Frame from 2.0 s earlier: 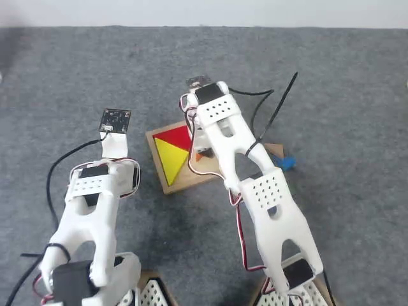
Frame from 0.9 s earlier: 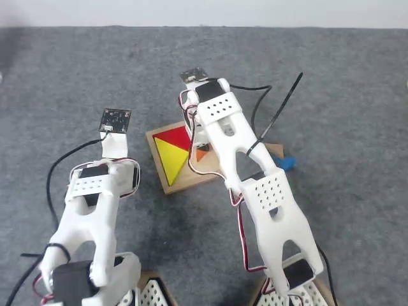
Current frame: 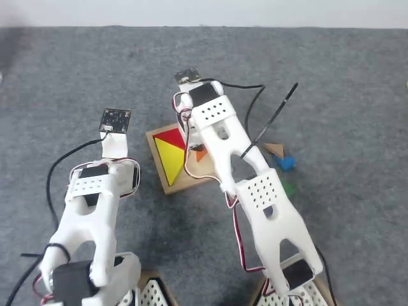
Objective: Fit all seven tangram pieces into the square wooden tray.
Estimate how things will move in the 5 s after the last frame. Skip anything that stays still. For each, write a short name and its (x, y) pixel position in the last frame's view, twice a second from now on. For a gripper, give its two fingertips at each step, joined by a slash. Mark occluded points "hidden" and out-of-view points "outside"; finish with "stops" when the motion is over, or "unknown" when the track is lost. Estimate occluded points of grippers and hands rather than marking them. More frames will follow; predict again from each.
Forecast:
square wooden tray: (189, 152) (194, 150) (197, 149) stops
large yellow triangle: (171, 158) (177, 157) (181, 156) stops
orange parallelogram: (203, 143) (208, 139) (211, 135) (211, 135) (211, 135) (211, 135) (211, 135) (211, 135) (211, 135) (211, 135) hidden
right gripper: (200, 150)/(198, 144) (207, 145)/(206, 139) (229, 132)/(229, 126) (261, 151)/(260, 143) (285, 165)/(282, 154) (278, 157)/(272, 144) (279, 156)/(272, 144) (279, 151)/(273, 142) (262, 139)/(259, 130) (205, 144)/(204, 135) (198, 153)/(197, 144)

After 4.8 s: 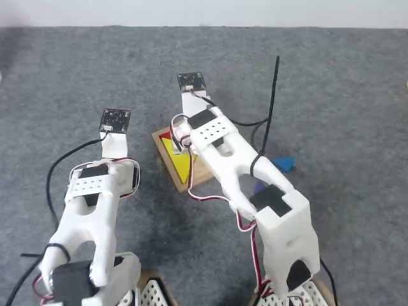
right gripper: (196, 150)/(196, 142) (200, 157)/(200, 147) (221, 136)/(221, 126) (223, 155)/(223, 146) (218, 160)/(217, 151) (215, 150)/(215, 143) (214, 150)/(215, 143) (212, 149)/(214, 143) (211, 149)/(214, 143) (206, 152)/(209, 146) (204, 153)/(207, 148)

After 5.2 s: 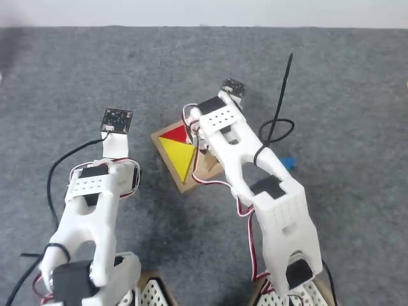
small tan triangle: (210, 160) (207, 150) (209, 154) hidden hidden hidden (207, 145) (205, 142) (203, 138) stops
right gripper: (205, 153)/(208, 147) (202, 142)/(204, 137) (197, 154)/(197, 148) (194, 158)/(192, 152) (199, 150)/(196, 144) (206, 145)/(203, 140) (212, 142)/(209, 137) (215, 136)/(212, 131) (217, 129)/(215, 124) (225, 113)/(222, 107) (240, 114)/(238, 107)

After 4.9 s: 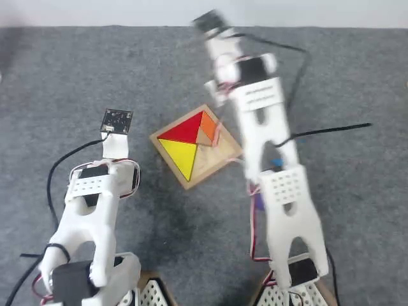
green square: hidden (281, 191) (281, 191) (280, 188) (278, 175) (247, 143) (208, 152) (204, 153) stops
dark purple triangle: (263, 200) (263, 200) (263, 200) (270, 196) (272, 197) (272, 197) (272, 197) hidden hidden hidden hidden
right gripper: (231, 100)/(228, 94) (274, 168)/(277, 159) (266, 186)/(283, 172) (269, 185)/(287, 175) (271, 175)/(288, 165) (245, 149)/(247, 133) (209, 159)/(206, 142) (204, 160)/(201, 143) (205, 159)/(203, 143) (206, 157)/(205, 144) (203, 155)/(203, 145)

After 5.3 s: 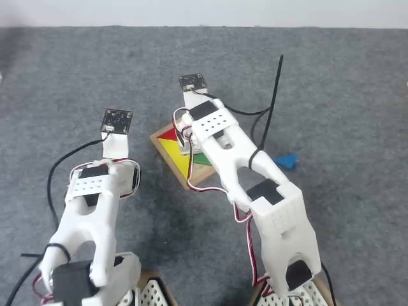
dark purple triangle: hidden (272, 197) (272, 197) (272, 197) (272, 197) hidden hidden hidden (255, 199) (249, 196) (247, 195)
right gripper: (198, 155)/(198, 147) (215, 135)/(215, 126) (265, 163)/(263, 154) (278, 183)/(273, 174) (277, 194)/(269, 185) (283, 208)/(270, 201) (289, 209)/(273, 203) (285, 203)/(268, 198) (275, 197)/(258, 193) (264, 192)/(248, 192) (261, 191)/(246, 192)

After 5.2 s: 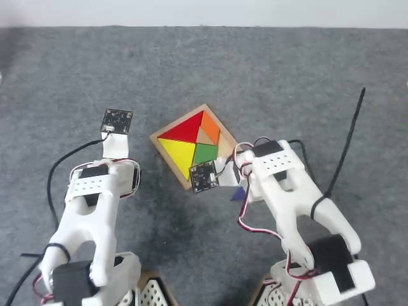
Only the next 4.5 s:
dark purple triangle: (246, 194) (246, 194) (246, 194) (246, 196) (244, 196) (235, 198) (230, 199) (227, 200) (223, 204) (218, 208)
right gripper: (260, 190)/(245, 191) (259, 189)/(243, 191) (258, 189)/(243, 190) (258, 191)/(244, 193) (256, 191)/(242, 192) (249, 193)/(235, 193) (243, 194)/(229, 195) (238, 196)/(224, 197) (233, 200)/(219, 202) (228, 204)/(214, 207)

